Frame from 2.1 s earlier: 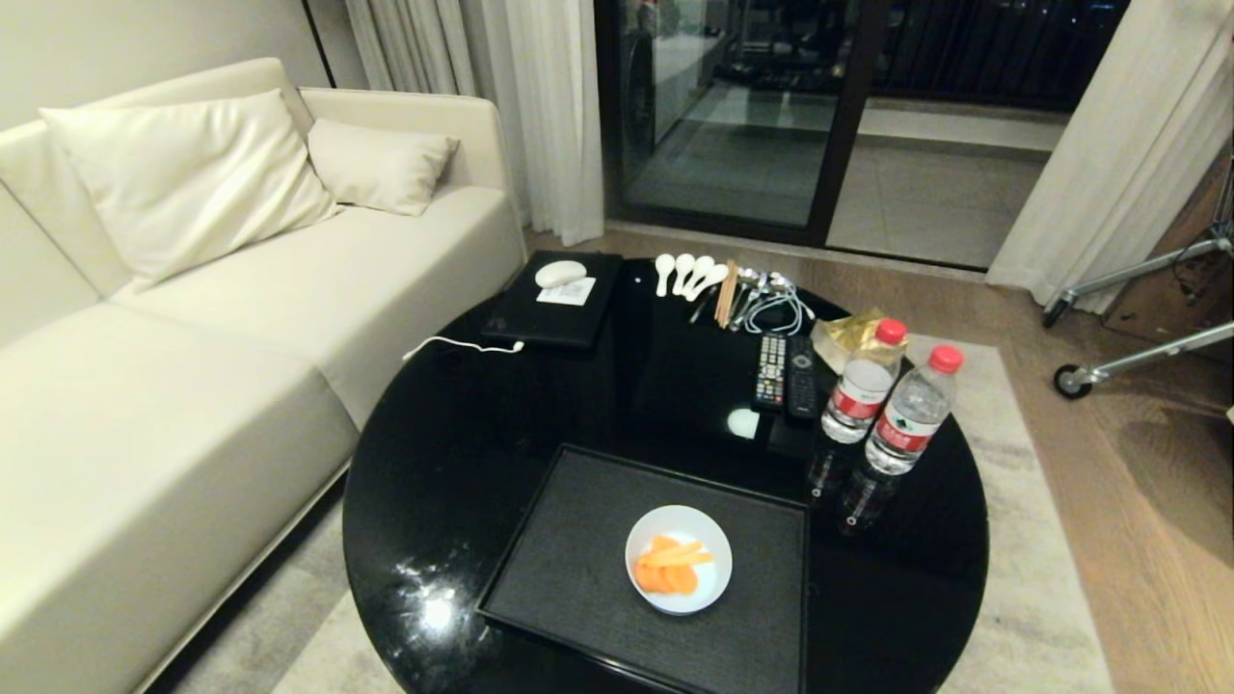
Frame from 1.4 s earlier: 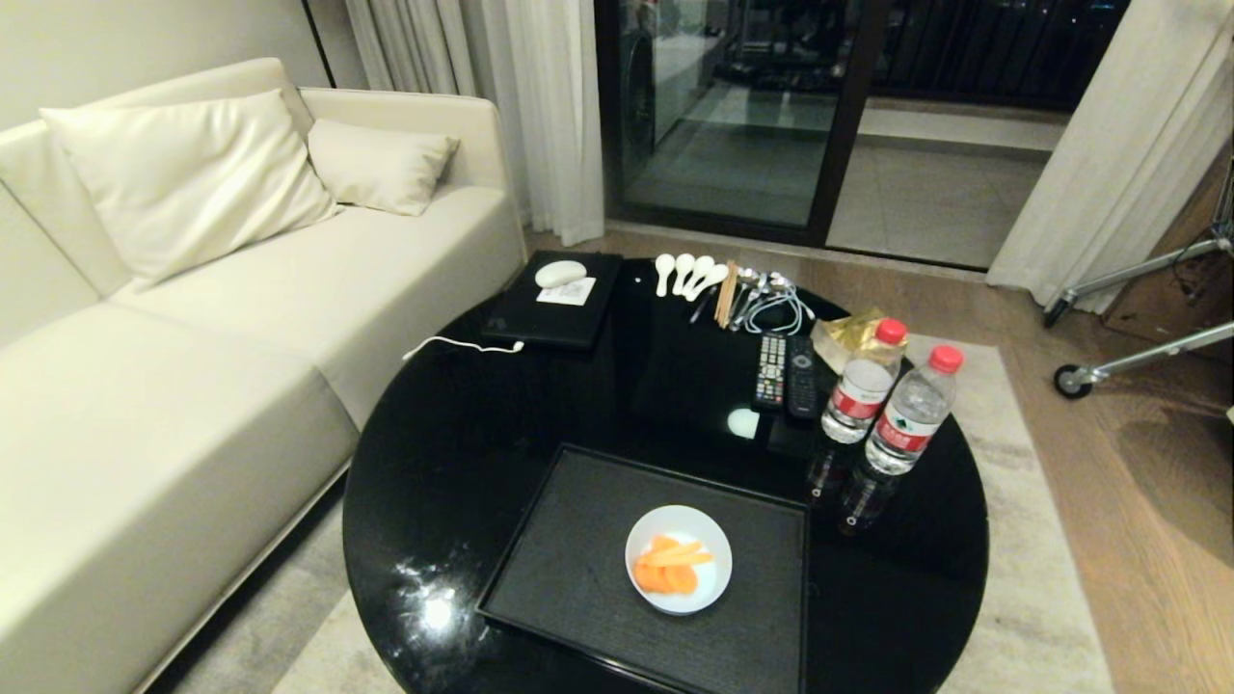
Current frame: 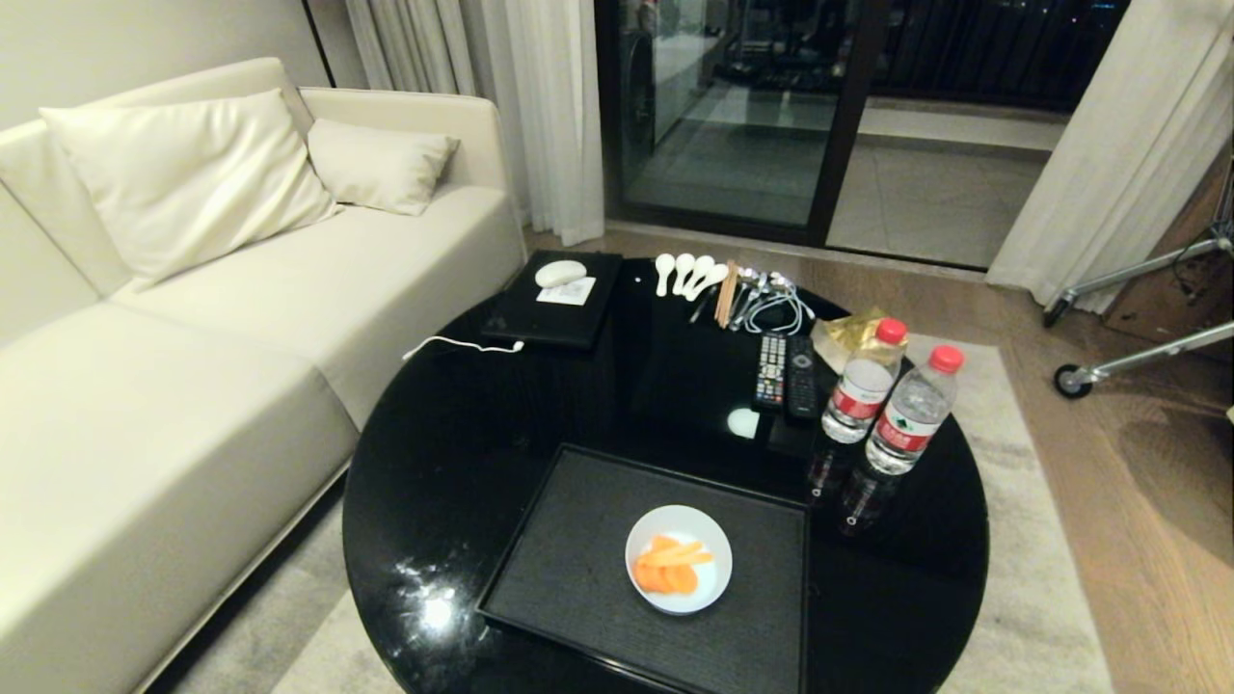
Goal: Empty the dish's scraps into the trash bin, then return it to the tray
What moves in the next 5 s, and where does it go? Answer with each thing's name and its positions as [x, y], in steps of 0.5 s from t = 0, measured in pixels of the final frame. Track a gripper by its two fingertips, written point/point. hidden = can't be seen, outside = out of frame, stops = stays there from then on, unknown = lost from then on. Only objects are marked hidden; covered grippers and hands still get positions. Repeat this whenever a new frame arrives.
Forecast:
robot's right gripper: [1216, 368]/[1218, 365] [930, 344]/[932, 343] [862, 474]/[864, 473] [815, 534]/[822, 532] [754, 532]/[808, 513] [716, 544]/[786, 516] [703, 544]/[777, 512] [691, 547]/[764, 516] [699, 549]/[772, 522] [697, 554]/[770, 527] [711, 550]/[757, 533]

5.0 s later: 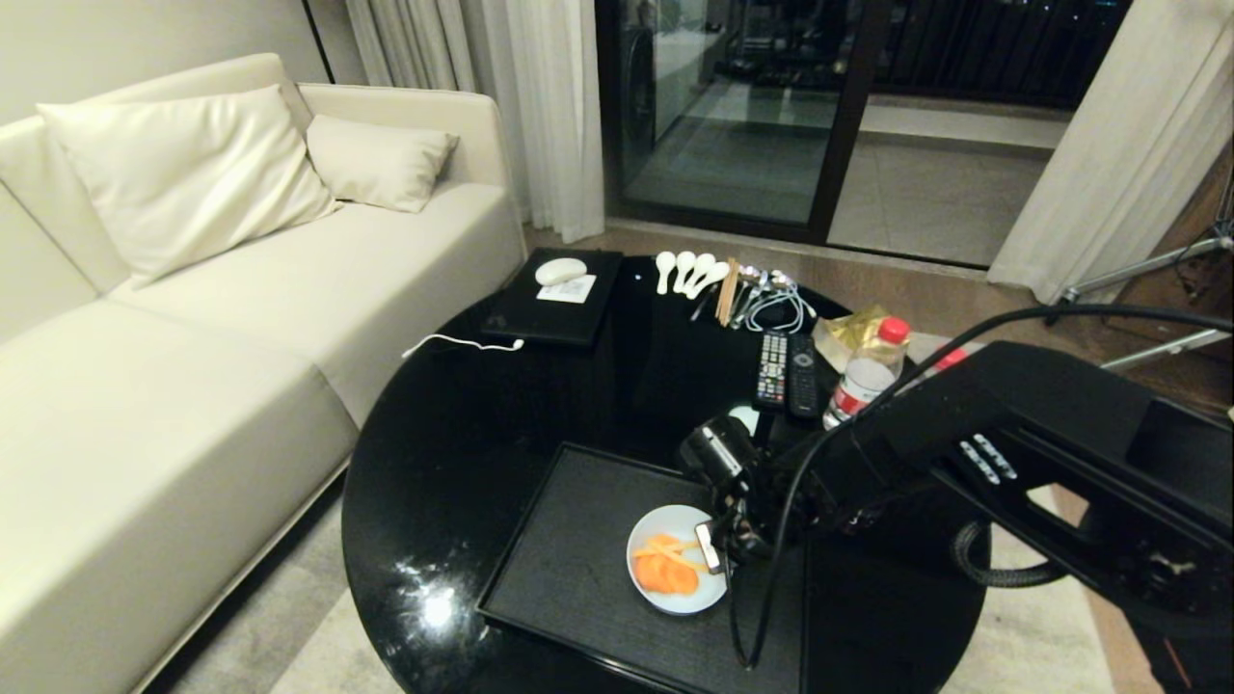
light blue bowl: [681, 559] [696, 551] [696, 551] [707, 550] [718, 543] [738, 513] [793, 494] [899, 524] [989, 580] [1045, 642] [1078, 680]
orange vegetable scraps: [669, 565] [684, 559] [684, 559] [699, 557] [715, 553] [735, 522] [787, 501] [888, 530] [971, 585] [1024, 647] [1051, 683]
robot's right gripper: [711, 550]/[757, 533] [733, 543]/[736, 541] [735, 544]/[739, 543] [749, 547]/[752, 546] [764, 548]/[767, 548] [772, 527]/[776, 529] [830, 503]/[835, 505] [947, 543]/[952, 545] [1054, 610]/[1060, 613] [1110, 688]/[1117, 691] outside

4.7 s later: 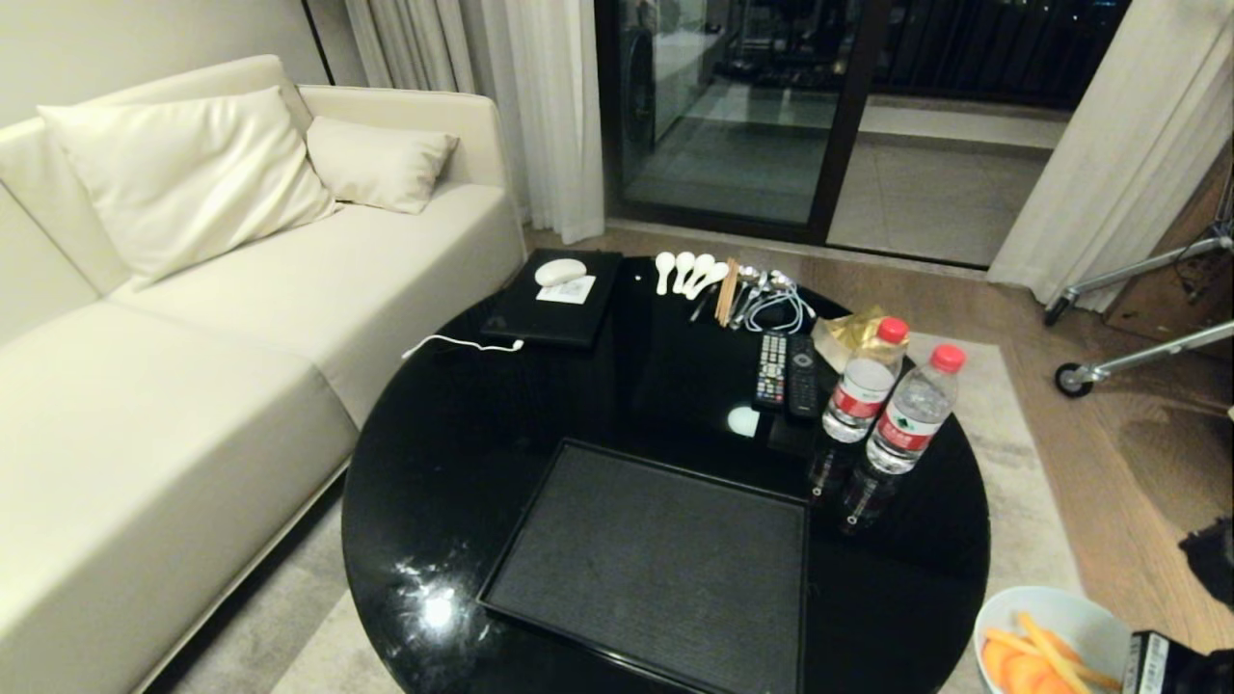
light blue bowl: [1064, 663] [1084, 688] [1087, 685] [1090, 685] [1092, 688] [1093, 689] [1096, 686] [1099, 685] [1097, 683] stops
orange vegetable scraps: [1041, 667] [1056, 690] [1058, 687] [1061, 687] [1063, 690] [1064, 691] [1067, 688] [1070, 687] [1068, 685] stops

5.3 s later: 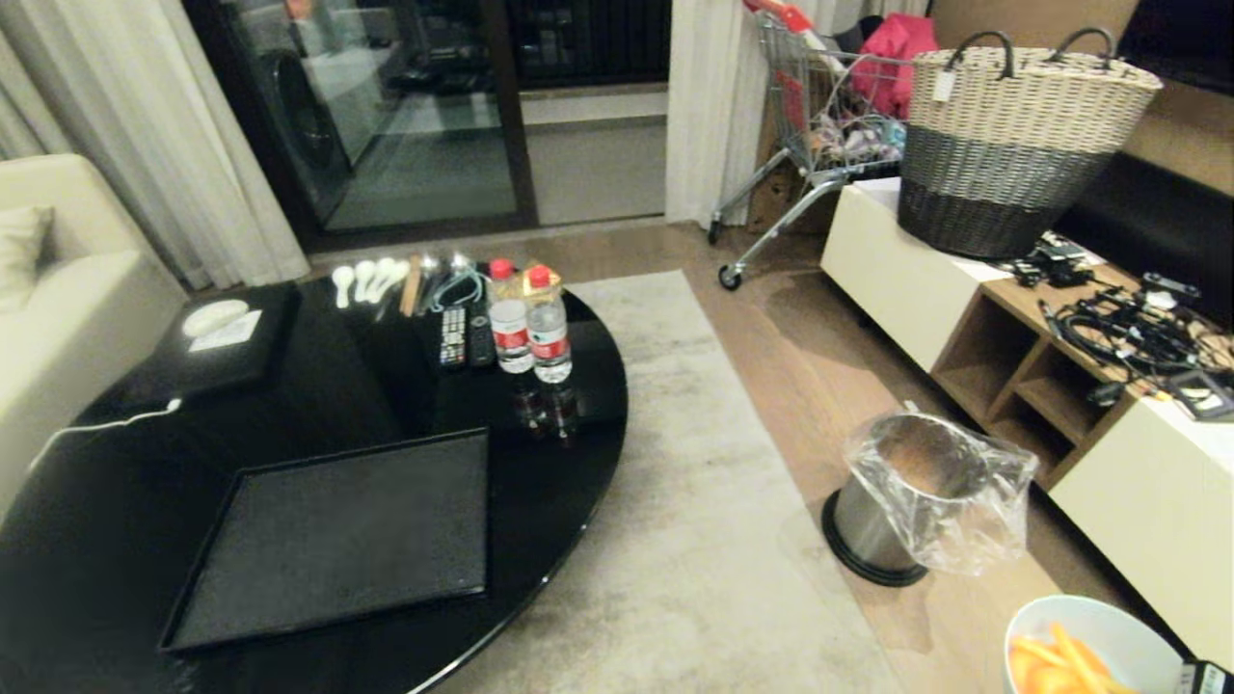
light blue bowl: [1095, 675] [1097, 677] [1099, 678] [1093, 663] [1088, 645] [1090, 631] stops
orange vegetable scraps: [1066, 677] [1068, 679] [1070, 680] [1066, 665] [1061, 650] [1063, 637] stops
robot's right gripper: outside outside outside outside [1142, 685]/[1148, 688] [1147, 667]/[1154, 670] stops

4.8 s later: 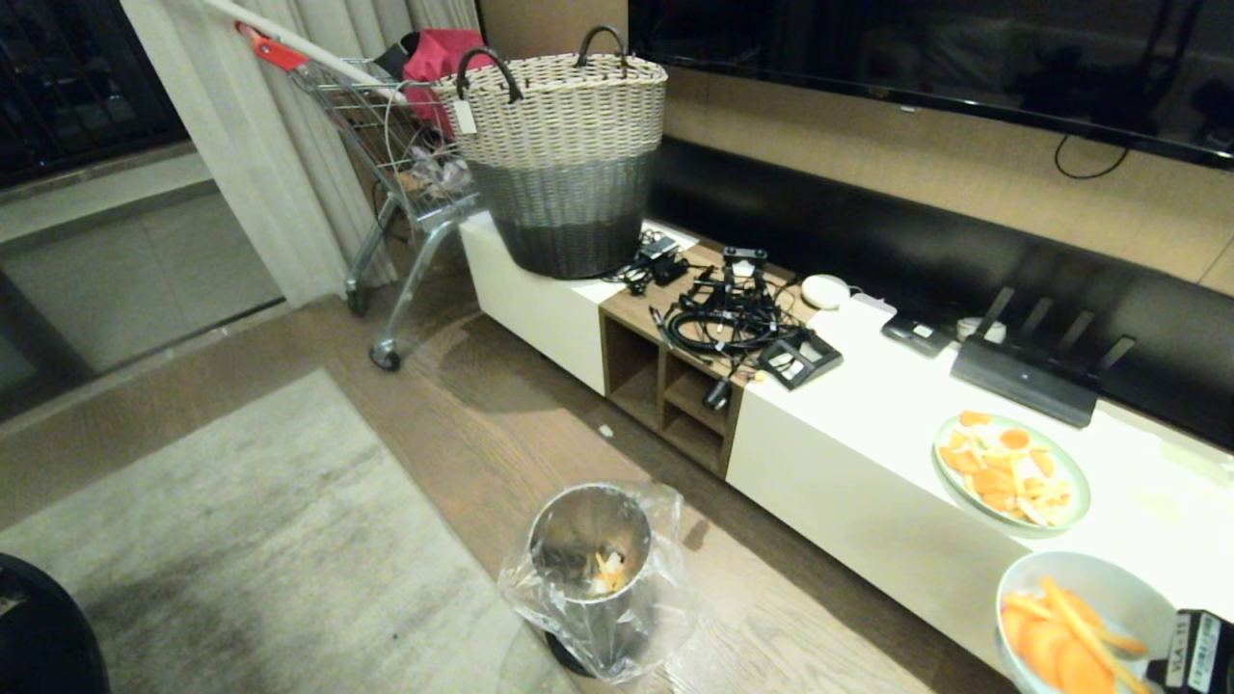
light blue bowl: [1089, 634] [1089, 634] [1091, 644] [1094, 647] [1097, 647] [1099, 646] [1096, 647] [1094, 646] [1080, 624] [1002, 511] [870, 421]
orange vegetable scraps: [1064, 638] [1064, 638] [1066, 647] [1069, 649] [1072, 649] [1074, 648] [1071, 649] [1069, 648] [1058, 630] [977, 515] [853, 423]
robot's right gripper: [1148, 670]/[1154, 673] [1146, 670]/[1153, 673] [1150, 684]/[1157, 687] [1153, 686]/[1159, 689] [1160, 688]/[1166, 691] [1161, 687]/[1168, 690] [1159, 691]/outside [1156, 691]/outside [1148, 666]/[1155, 669] [1058, 525]/[1064, 526] [905, 407]/[910, 408]

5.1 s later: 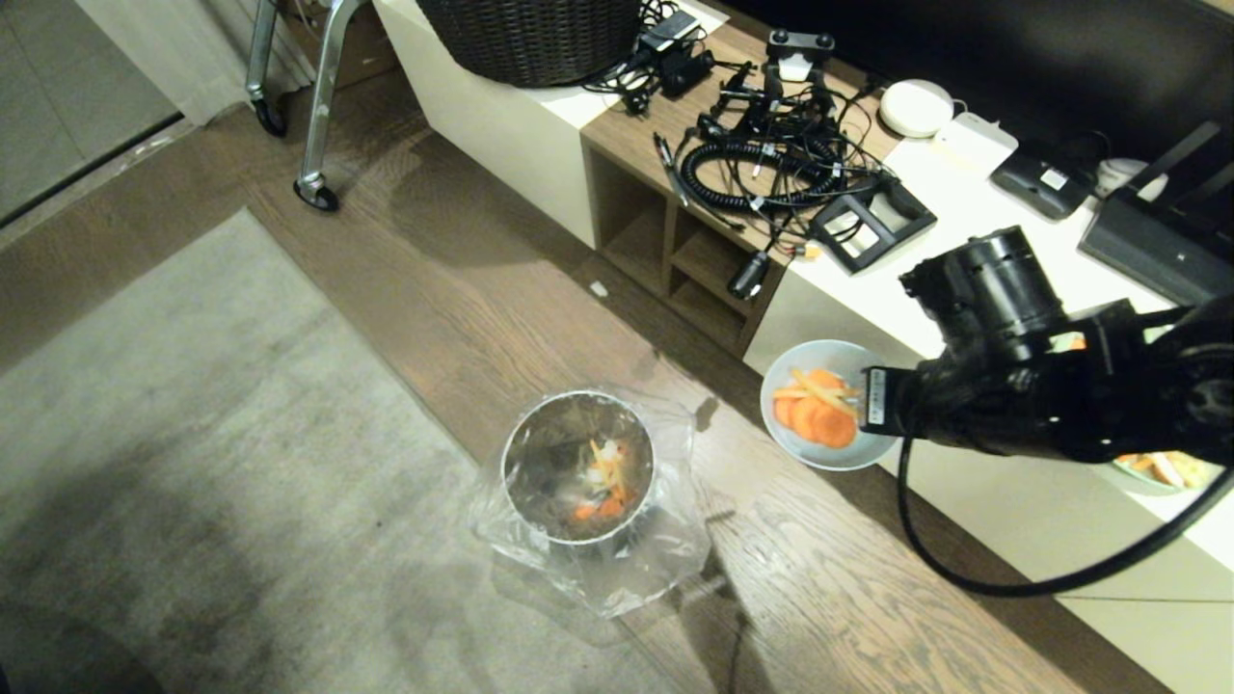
light blue bowl: [831, 405] [725, 410] [667, 422] [630, 406] [596, 385] [581, 375] [567, 389] [551, 398] [532, 385] [519, 376] [511, 366]
orange vegetable scraps: [818, 407] [714, 409] [659, 418] [627, 400] [596, 379] [581, 370] [568, 386] [553, 397] [534, 386] [521, 379] [515, 372]
robot's right gripper: [876, 405]/[881, 406] [768, 404]/[772, 404] [710, 400]/[714, 399] [670, 364]/[673, 362] [635, 343]/[639, 341] [626, 336]/[630, 333] [599, 353]/[602, 350] [596, 354]/[599, 350] [567, 336]/[570, 332] [551, 323]/[554, 319] [544, 314]/[547, 310]

